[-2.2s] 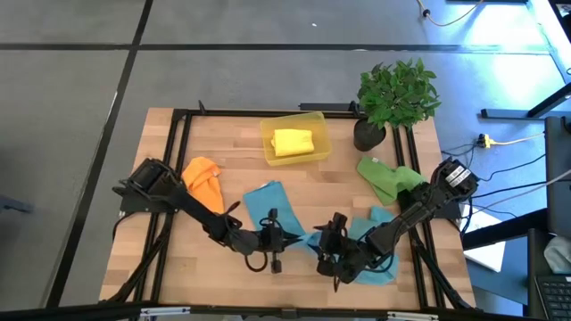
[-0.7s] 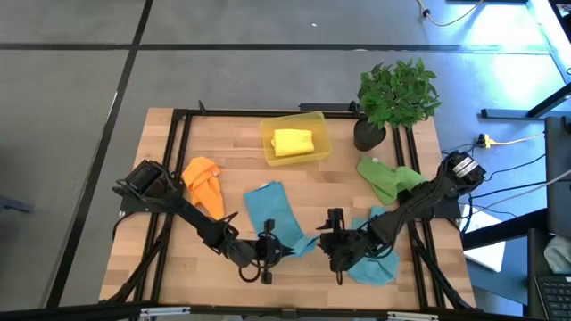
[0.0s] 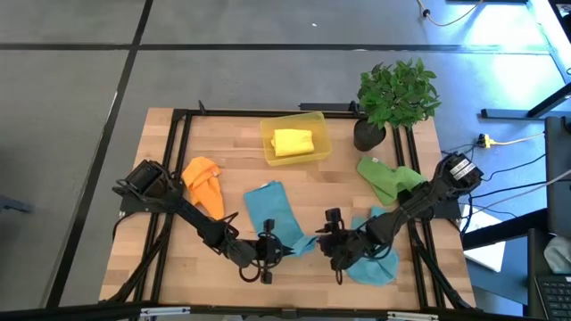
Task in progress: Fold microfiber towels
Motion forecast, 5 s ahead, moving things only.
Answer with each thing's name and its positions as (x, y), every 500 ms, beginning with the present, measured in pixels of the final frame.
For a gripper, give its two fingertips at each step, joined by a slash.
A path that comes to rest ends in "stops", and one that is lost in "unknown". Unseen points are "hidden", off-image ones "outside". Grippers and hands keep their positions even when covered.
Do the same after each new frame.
blue microfiber towel: (277, 221) (276, 229) (274, 236) (273, 238) (272, 230) (272, 222) (272, 217) (274, 218) (275, 217) (276, 215) (276, 213)
robot's left gripper: (294, 252)/(294, 252) (290, 262)/(290, 262) (273, 287)/(273, 287) (264, 272)/(264, 272) (262, 240)/(262, 240) (259, 219)/(259, 219) (259, 213)/(260, 217) (261, 212)/(262, 217) (266, 208)/(268, 216) (264, 204)/(267, 212) (263, 212)/(266, 220)
robot's right gripper: (317, 241)/(316, 233) (316, 251)/(316, 251) (310, 280)/(310, 280) (297, 258)/(297, 257) (293, 226)/(293, 225) (285, 206)/(285, 205) (288, 211)/(288, 211) (293, 217)/(293, 217) (296, 212)/(296, 212) (296, 199)/(296, 199) (295, 193)/(295, 192)

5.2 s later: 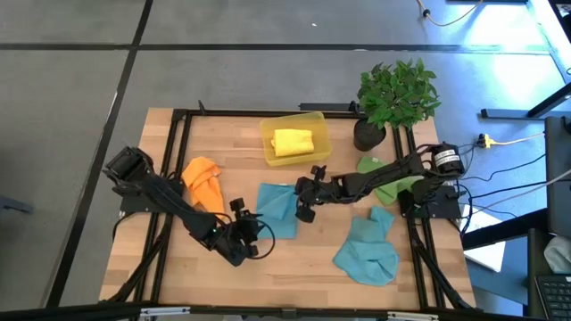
robot's left gripper: (263, 216)/(265, 224) (266, 221)/(268, 230) (273, 215)/(275, 223) (277, 223)/(279, 231) (271, 220)/(273, 227) (273, 208)/(276, 214) (267, 189)/(271, 194) (266, 196)/(270, 203) (269, 200)/(272, 207) (273, 207)/(275, 214) (275, 231)/(275, 239)
robot's right gripper: (295, 194)/(296, 191) (288, 211)/(290, 203) (285, 235)/(285, 235) (286, 240)/(286, 240) (284, 238)/(284, 237) (285, 236)/(285, 235) (286, 239)/(286, 239) (284, 249)/(283, 243) (286, 253)/(283, 241) (299, 247)/(296, 238) (299, 253)/(296, 240)

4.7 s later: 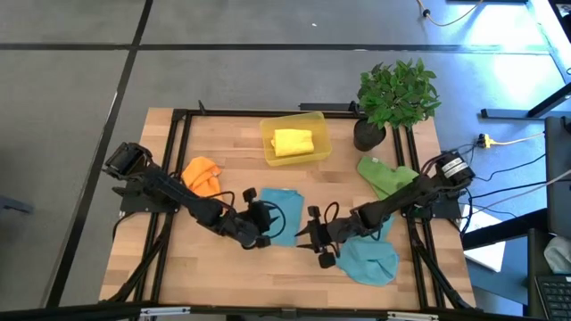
blue microfiber towel: (279, 217) (279, 217) (279, 217) (279, 217) (279, 217) (279, 217) (279, 220) (279, 230) (279, 239) (277, 243) (275, 243)
robot's left gripper: (277, 209)/(279, 217) (270, 238)/(269, 246) (260, 234)/(258, 246) (259, 235)/(257, 247) (259, 234)/(258, 245) (259, 232)/(257, 242) (259, 238)/(258, 239) (260, 249)/(260, 249) (263, 273)/(263, 273) (260, 257)/(260, 257) (257, 270)/(257, 270)
robot's right gripper: (297, 247)/(295, 238) (295, 253)/(292, 238) (290, 251)/(288, 236) (292, 250)/(290, 235) (292, 250)/(290, 235) (292, 248)/(290, 233) (292, 244)/(291, 234) (296, 249)/(295, 248) (301, 263)/(300, 263) (295, 246)/(295, 246) (296, 266)/(296, 266)

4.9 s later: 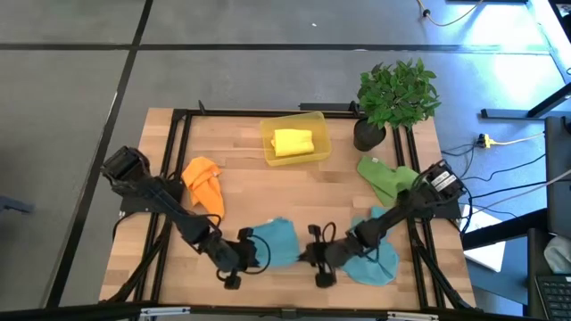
blue microfiber towel: (275, 243) (278, 243) (282, 238) (285, 242) (287, 241) (288, 244) (289, 226) (293, 223) (296, 218) (300, 212) (302, 209)
robot's left gripper: (259, 268)/(259, 268) (257, 253)/(257, 253) (265, 237)/(265, 237) (266, 255)/(266, 255) (272, 244)/(272, 244) (270, 259)/(270, 259) (276, 220)/(276, 220) (278, 216)/(278, 217) (278, 206)/(279, 215) (276, 217)/(277, 226) (282, 210)/(283, 219)
robot's right gripper: (296, 262)/(296, 262) (293, 242)/(293, 242) (297, 232)/(297, 232) (299, 253)/(299, 252) (298, 252)/(298, 252) (303, 262)/(303, 262) (303, 232)/(303, 231) (306, 230)/(306, 229) (308, 217)/(308, 217) (314, 208)/(315, 205) (314, 204)/(321, 195)

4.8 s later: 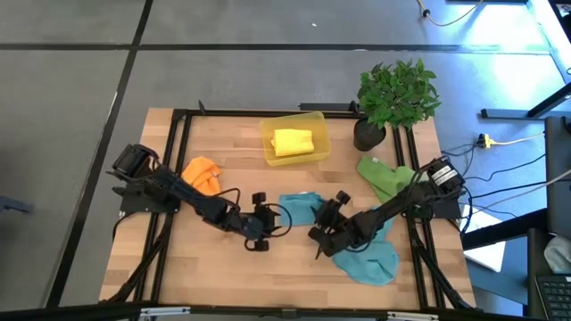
robot's left gripper: (281, 216)/(281, 226) (288, 195)/(289, 204) (290, 185)/(293, 193) (295, 177)/(297, 186) (293, 190)/(295, 198) (288, 184)/(292, 191) (289, 180)/(293, 187) (289, 178)/(293, 185) (290, 186)/(293, 193) (288, 185)/(292, 192) (282, 178)/(286, 186)
robot's right gripper: (312, 207)/(317, 200) (317, 203)/(323, 196) (305, 231)/(307, 220) (303, 229)/(305, 214) (302, 228)/(305, 213) (298, 231)/(300, 216) (296, 235)/(299, 219) (301, 228)/(305, 213) (302, 223)/(306, 209) (303, 221)/(304, 214) (304, 218)/(304, 217)

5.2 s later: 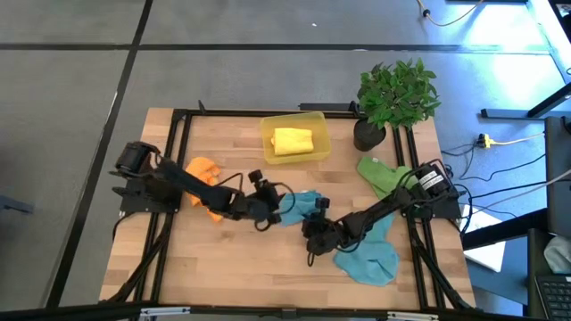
blue microfiber towel: (302, 208) (302, 211) (302, 213) (302, 213) (302, 213) (300, 211) (301, 210) (301, 210) (301, 210) (297, 200) (293, 149)
robot's left gripper: (282, 184)/(285, 193) (282, 221)/(281, 235) (286, 222)/(286, 235) (289, 217)/(286, 231) (290, 216)/(288, 228) (291, 221)/(290, 223) (291, 219)/(291, 219) (292, 221)/(292, 221) (290, 221)/(290, 221) (288, 202)/(288, 202) (283, 145)/(283, 145)
robot's right gripper: (304, 218)/(304, 217) (304, 220)/(304, 219) (303, 221)/(303, 221) (303, 222)/(303, 221) (303, 223)/(303, 221) (303, 219)/(303, 217) (311, 233)/(312, 218) (314, 224)/(317, 209) (316, 217)/(317, 211) (316, 202)/(316, 201) (311, 149)/(311, 148)

